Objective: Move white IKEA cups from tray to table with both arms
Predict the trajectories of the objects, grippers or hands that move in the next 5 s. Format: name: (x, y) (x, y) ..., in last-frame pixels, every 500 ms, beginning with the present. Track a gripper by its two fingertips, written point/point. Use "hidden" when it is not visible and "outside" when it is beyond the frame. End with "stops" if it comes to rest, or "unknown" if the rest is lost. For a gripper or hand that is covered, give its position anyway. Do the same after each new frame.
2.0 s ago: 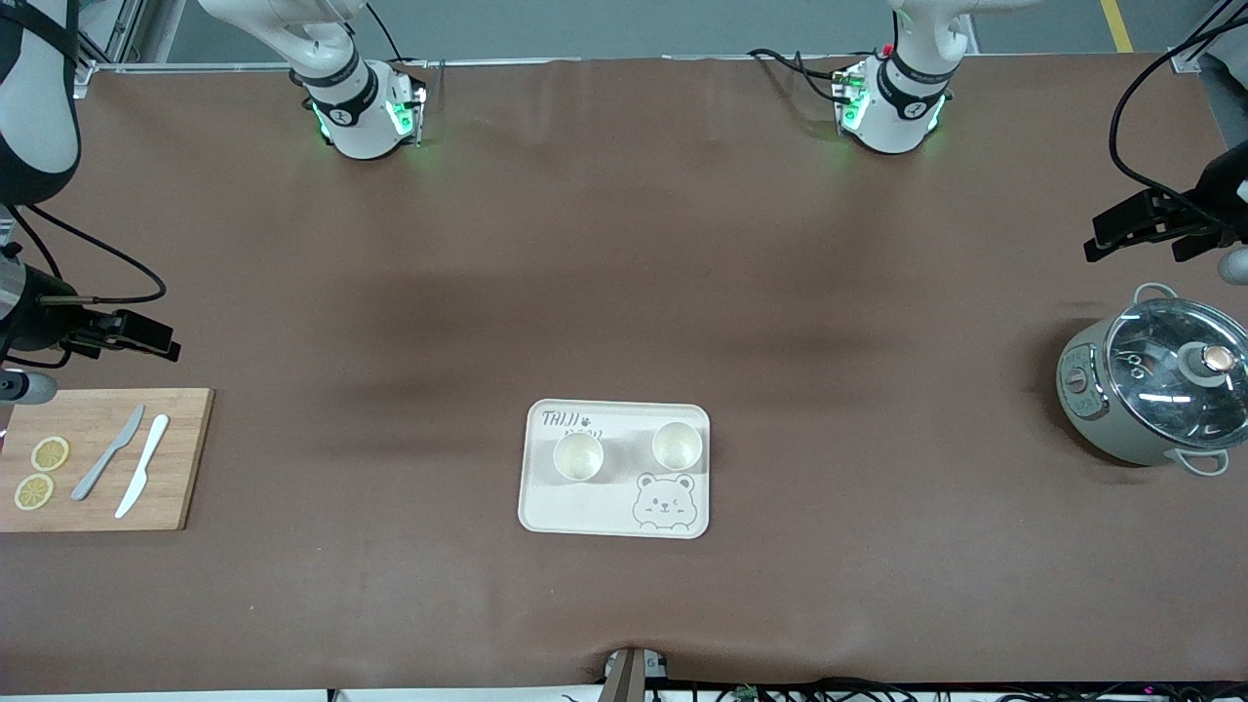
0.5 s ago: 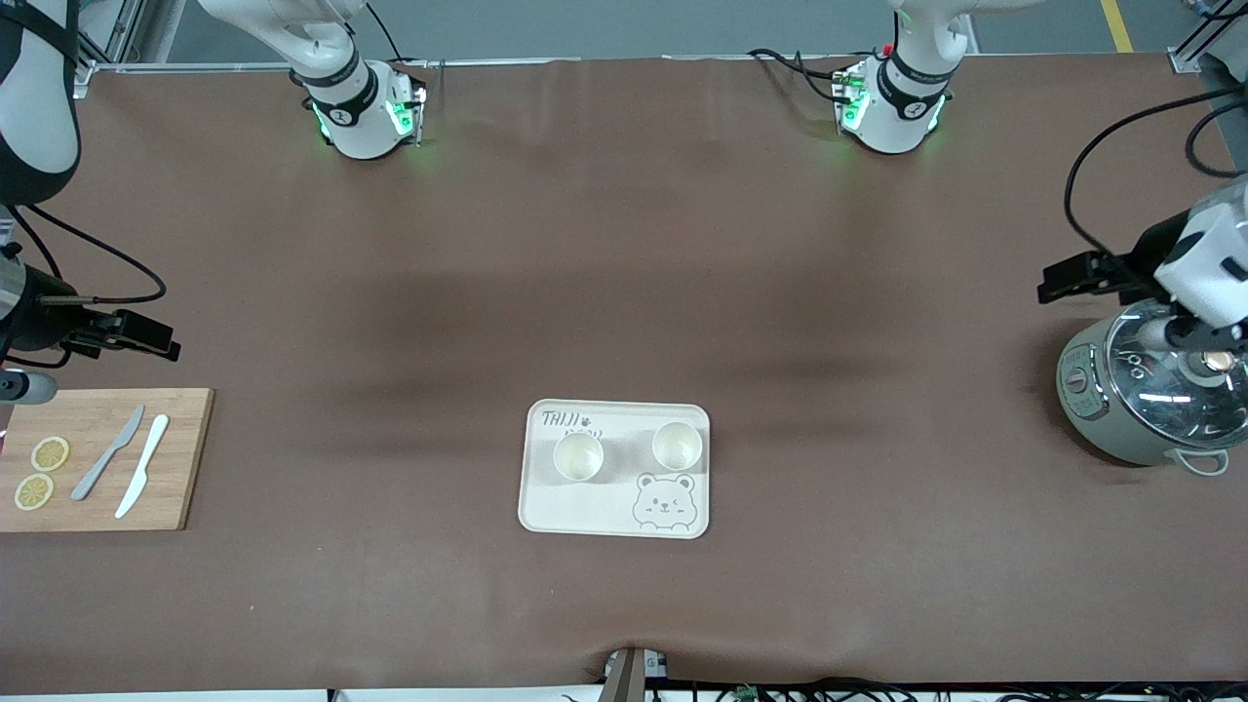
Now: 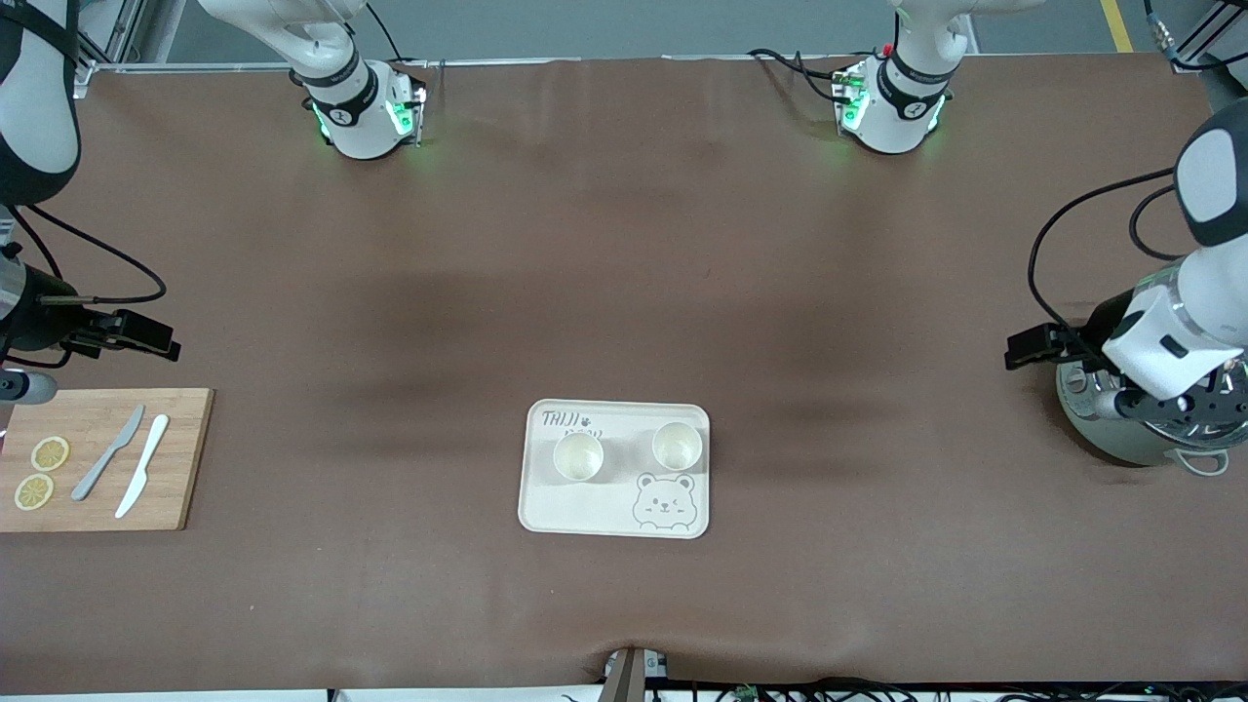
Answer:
white cup: (677, 447) (677, 447) (677, 447) (677, 447) (677, 447) (677, 447) (677, 447) (677, 447) (677, 447) (703, 427) (790, 414)
robot's left gripper: (1010, 364)/(1082, 367) (940, 419)/(1008, 423) (899, 466)/(967, 472) (807, 484)/(869, 487) (724, 458)/(785, 462) (698, 466)/(754, 466) (676, 456)/(732, 455) (672, 443)/(720, 445) (696, 441)/(703, 441) (717, 429)/(719, 429) (814, 416)/(816, 415)

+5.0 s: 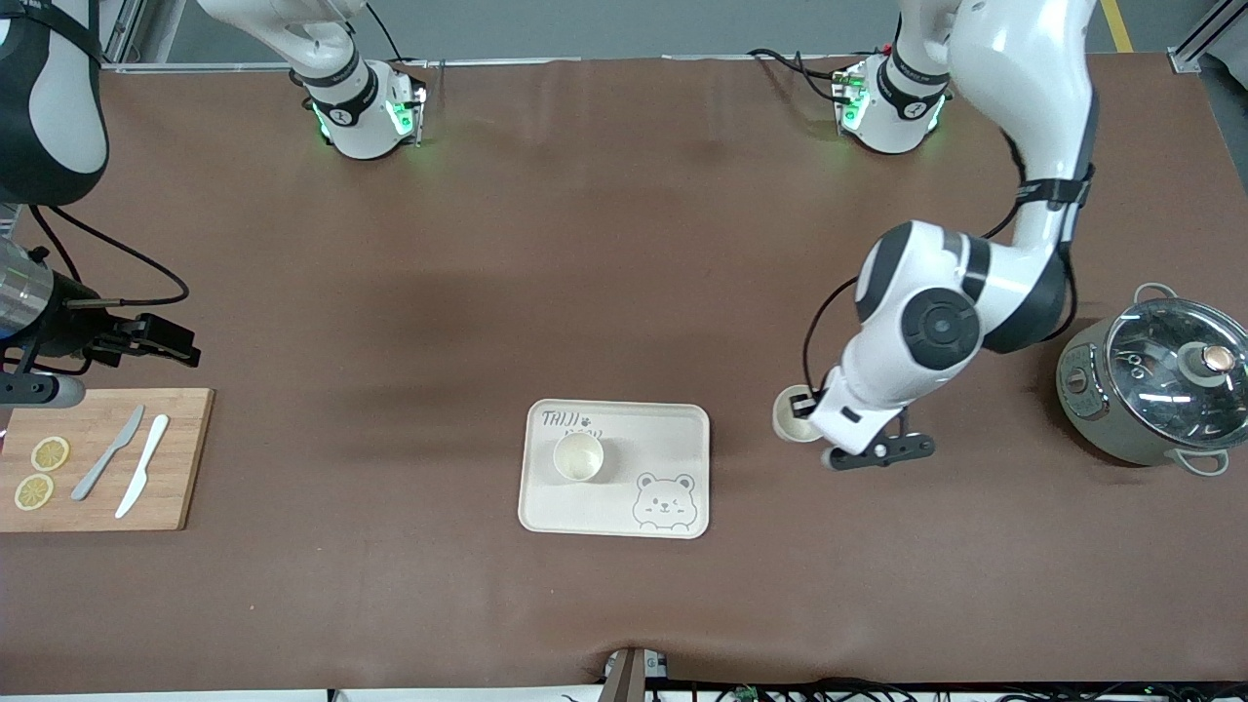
white cup: (798, 413) (862, 405) (918, 376) (924, 361) stops
robot's left gripper: (821, 414)/(822, 414) (881, 405)/(883, 405) (937, 376)/(938, 375) (943, 361)/(945, 360) (935, 361)/(937, 361) (926, 360)/(945, 357) (922, 361)/(962, 355) (928, 363)/(975, 357) (953, 359)/(1003, 352) (1015, 355)/(1071, 347) (1069, 342)/(1131, 327)
robot's right gripper: (123, 359)/(195, 359) (124, 359)/(196, 359) (124, 359)/(196, 359) (124, 359)/(196, 359) (124, 359)/(196, 359) (124, 359)/(196, 359) (124, 359)/(196, 359) (157, 360)/(226, 361) (345, 380)/(409, 392) (443, 410)/(502, 426) (496, 433)/(551, 446)

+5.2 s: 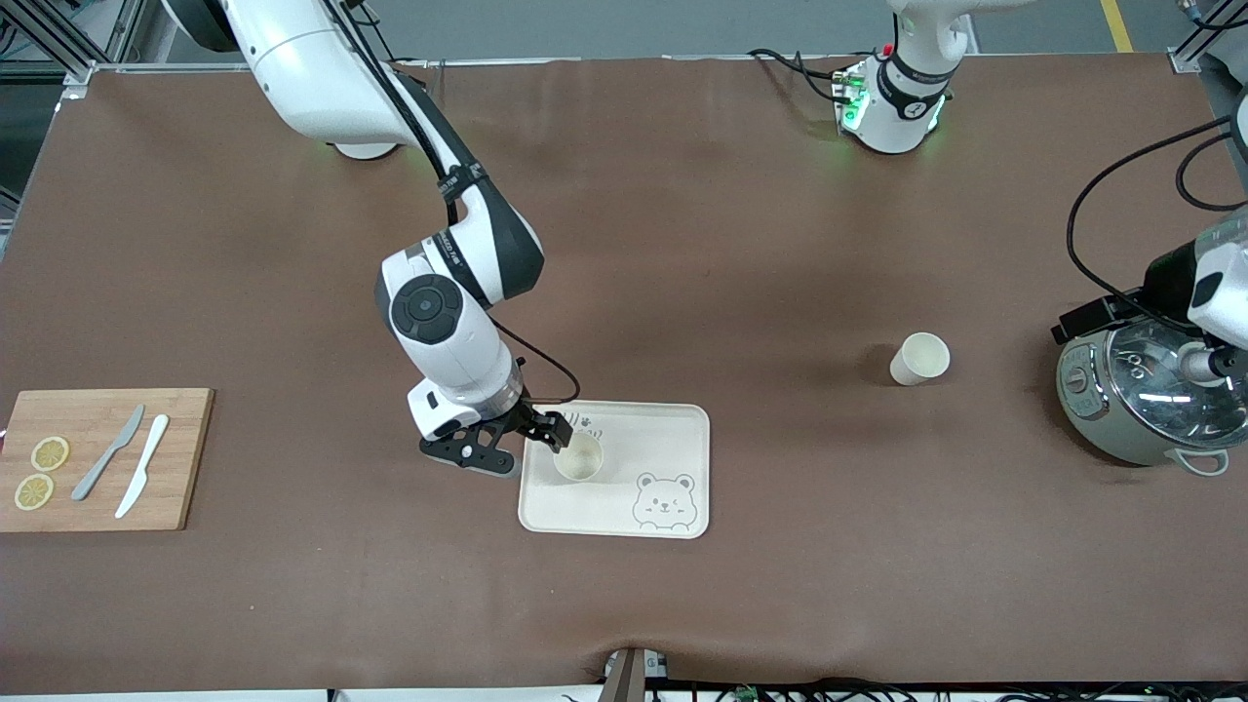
white cup: (577, 456) (577, 456) (577, 456) (577, 456) (577, 456) (577, 456) (577, 456) (573, 458) (554, 457) (467, 452) (417, 448)
robot's left gripper: (1058, 336)/(1122, 320) (1058, 290)/(1129, 277) (1021, 268)/(1098, 262) (1099, 286)/(1180, 281) (1108, 285)/(1189, 278) (1103, 283)/(1184, 277) (1113, 269)/(1195, 262) (1109, 270)/(1191, 264) stops
robot's right gripper: (501, 433)/(555, 446) (518, 435)/(571, 445) (519, 443)/(572, 453) (521, 449)/(573, 459) (523, 452)/(574, 461) (531, 453)/(576, 460) (548, 458)/(562, 460) (555, 460)/(557, 460) (546, 459)/(547, 459) (440, 453)/(442, 454) (338, 450)/(340, 450)

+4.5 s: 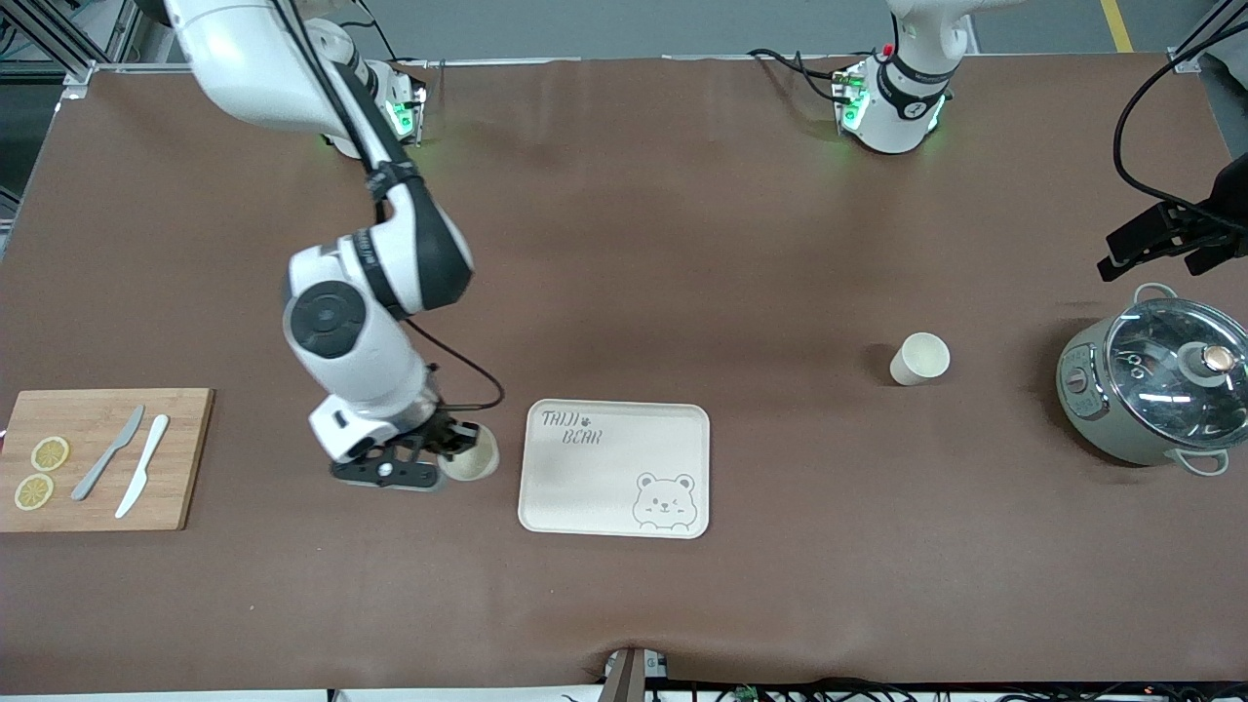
white cup: (470, 452) (420, 448) (369, 443) (320, 439) (323, 442) (330, 447) (338, 451) stops
robot's right gripper: (447, 454)/(449, 454) (342, 451)/(344, 450) (290, 444)/(292, 444) (296, 446)/(298, 445) (300, 450)/(302, 450) (314, 458)/(316, 457) (320, 462)/(322, 462) (317, 463)/(331, 461) (294, 465)/(345, 454) (264, 451)/(319, 438) (221, 410)/(279, 397)

